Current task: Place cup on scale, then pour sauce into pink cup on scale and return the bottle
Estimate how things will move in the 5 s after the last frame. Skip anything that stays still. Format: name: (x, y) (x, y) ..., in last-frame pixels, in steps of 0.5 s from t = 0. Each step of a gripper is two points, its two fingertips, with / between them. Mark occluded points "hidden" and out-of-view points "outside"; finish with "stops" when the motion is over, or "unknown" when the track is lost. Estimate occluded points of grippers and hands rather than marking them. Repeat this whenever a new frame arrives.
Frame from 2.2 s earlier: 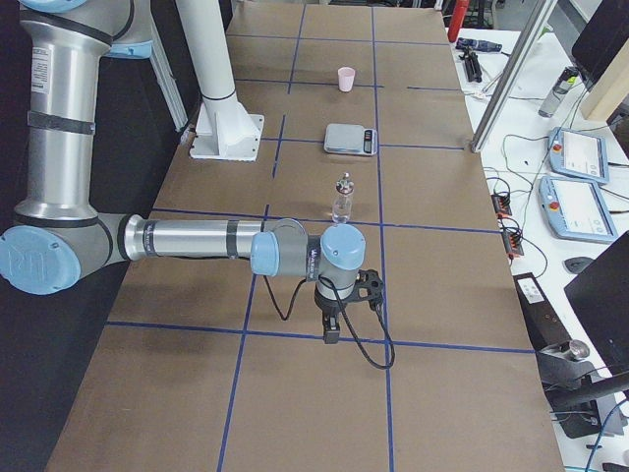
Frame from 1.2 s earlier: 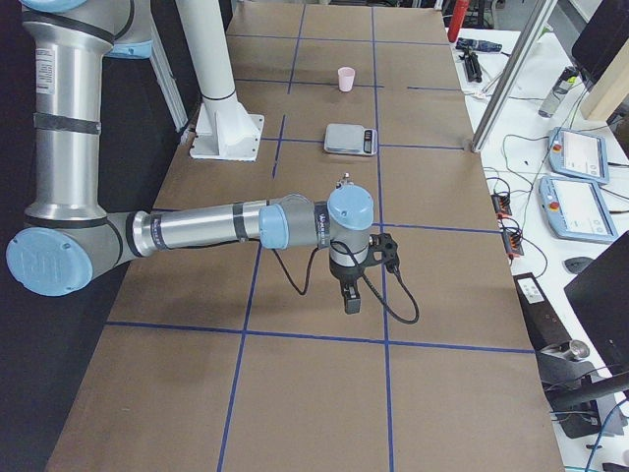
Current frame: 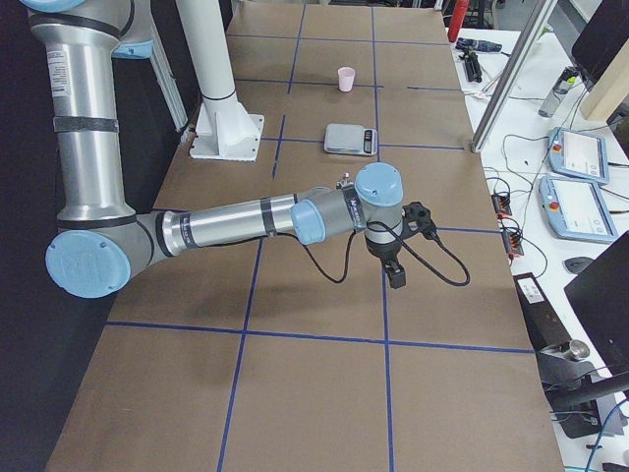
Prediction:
pink cup: (346, 79) (346, 79) (346, 79) (346, 79) (346, 79) (346, 79) (346, 79) (346, 79) (345, 79) (346, 86) (346, 98)
robot's left gripper: outside outside outside (365, 25)/(362, 31) (354, 49)/(354, 53) (349, 58)/(349, 62) (346, 63)/(346, 67) (345, 66)/(345, 69) (345, 71)/(345, 72) (346, 71)/(346, 72) (351, 79)/(351, 79)

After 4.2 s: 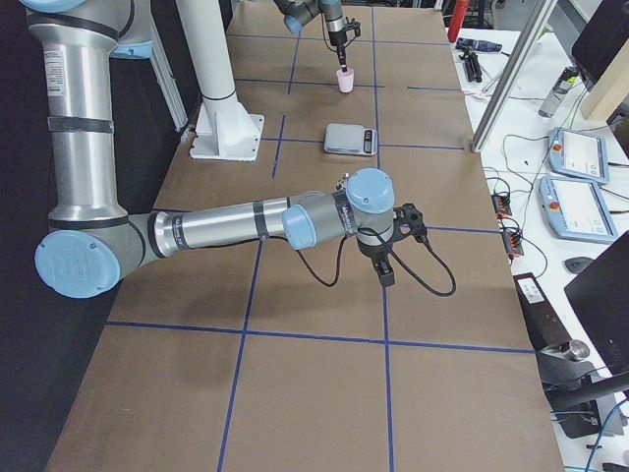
pink cup: (345, 80) (346, 91) (347, 103) (348, 115) (346, 117) stops
robot's left gripper: (345, 72)/(345, 72) (349, 72)/(349, 72) (352, 90)/(352, 90) (348, 104)/(348, 104) (345, 107)/(345, 108) (346, 107)/(346, 109) (345, 101)/(344, 105) (354, 62)/(349, 73) (379, 13)/(370, 26) outside outside
robot's right gripper: (372, 250)/(384, 281) (372, 249)/(384, 280) (370, 248)/(383, 278) (369, 248)/(382, 279) (368, 248)/(381, 279) (366, 248)/(379, 279) (367, 244)/(379, 275) (366, 218)/(375, 249) (348, 169)/(352, 198) (330, 143)/(328, 169) (320, 152)/(318, 175)

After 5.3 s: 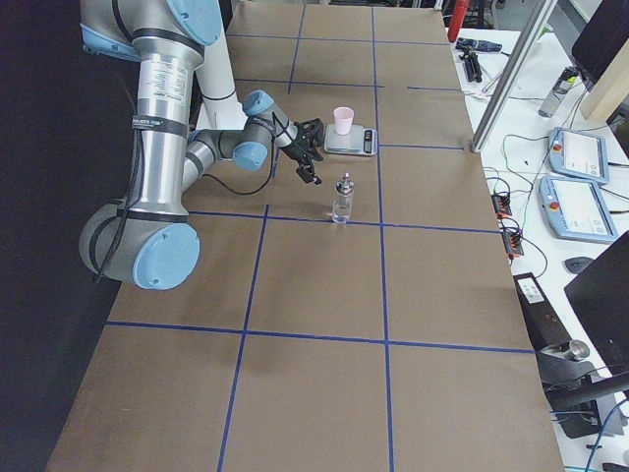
clear glass sauce bottle with metal spout: (343, 201) (343, 201) (343, 201) (343, 201) (343, 201) (343, 201) (346, 198) (348, 190) (351, 164) (349, 147) (347, 130)
robot's right gripper: (321, 162)/(320, 183) (329, 178)/(328, 199) (332, 191)/(331, 210) (334, 195)/(333, 213) (339, 197)/(338, 215) (344, 194)/(344, 212) (349, 194)/(348, 211) (355, 193)/(354, 206) (358, 164)/(358, 177) (353, 134)/(354, 144) (350, 130)/(353, 134)

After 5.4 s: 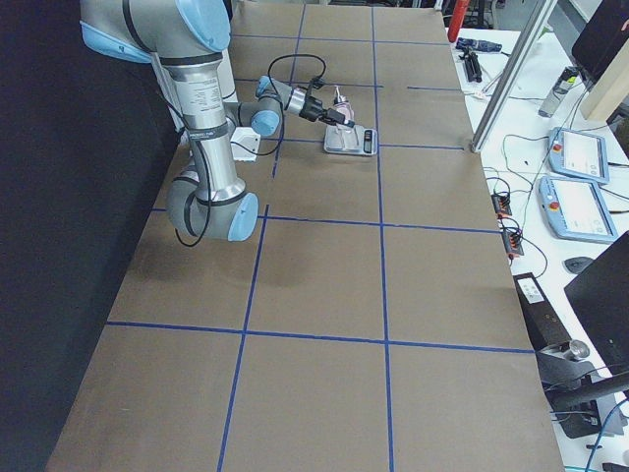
clear glass sauce bottle with metal spout: (345, 116) (346, 117) (352, 119) (359, 122) (365, 125) (367, 123) (369, 122) stops
robot's right gripper: (349, 128)/(354, 126) (350, 126)/(356, 124) (355, 130)/(361, 126) (364, 133)/(369, 126) (371, 129)/(374, 120) (374, 126)/(376, 116) (376, 127)/(376, 116) (377, 126)/(377, 114) (377, 124)/(376, 112) (377, 121)/(375, 108) (376, 121)/(373, 107)

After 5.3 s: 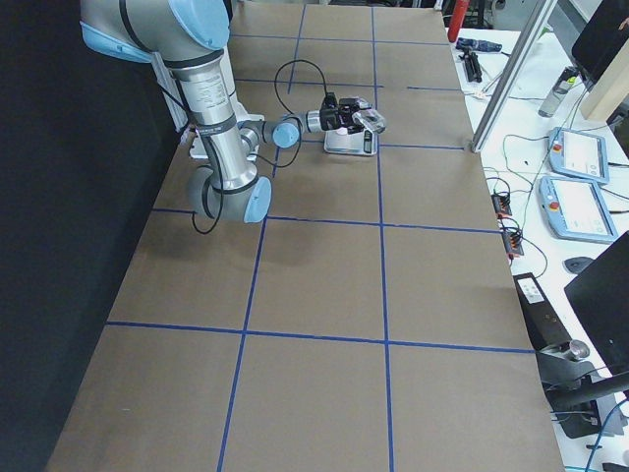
clear glass sauce bottle with metal spout: (368, 117) (368, 117) (368, 117) (368, 117) (367, 117) (366, 117) (360, 116) (351, 115) (341, 114) (340, 124) (345, 142)
robot's right gripper: (376, 121)/(373, 107) (375, 120)/(372, 107) (375, 120)/(372, 106) (375, 120)/(372, 106) (375, 119)/(372, 106) (375, 119)/(372, 106) (370, 123)/(367, 112) (357, 123)/(357, 117) (345, 116)/(348, 116) (340, 126)/(343, 131) (345, 135)/(348, 144)

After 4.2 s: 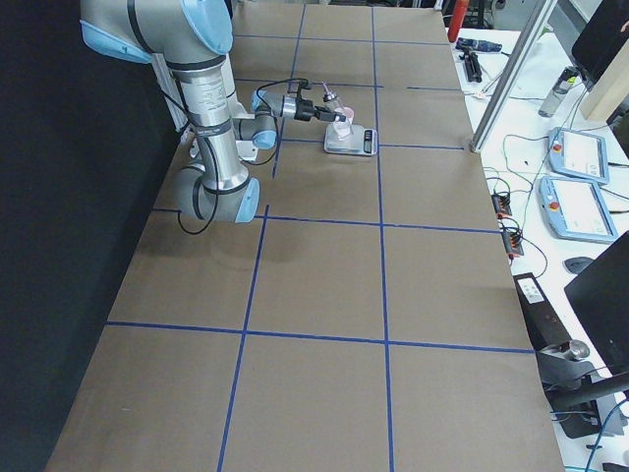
clear glass sauce bottle with metal spout: (337, 113) (342, 132) (347, 150) (349, 170) (350, 183) (350, 188) (350, 192) stops
robot's right gripper: (343, 117)/(346, 120) (340, 132)/(343, 138) (350, 145)/(353, 155) (355, 169)/(357, 181) (355, 183)/(357, 195) (356, 186)/(356, 200) (355, 191)/(355, 204) (355, 192)/(355, 205) (355, 192)/(355, 206) (354, 188)/(353, 207) (354, 182)/(354, 201)

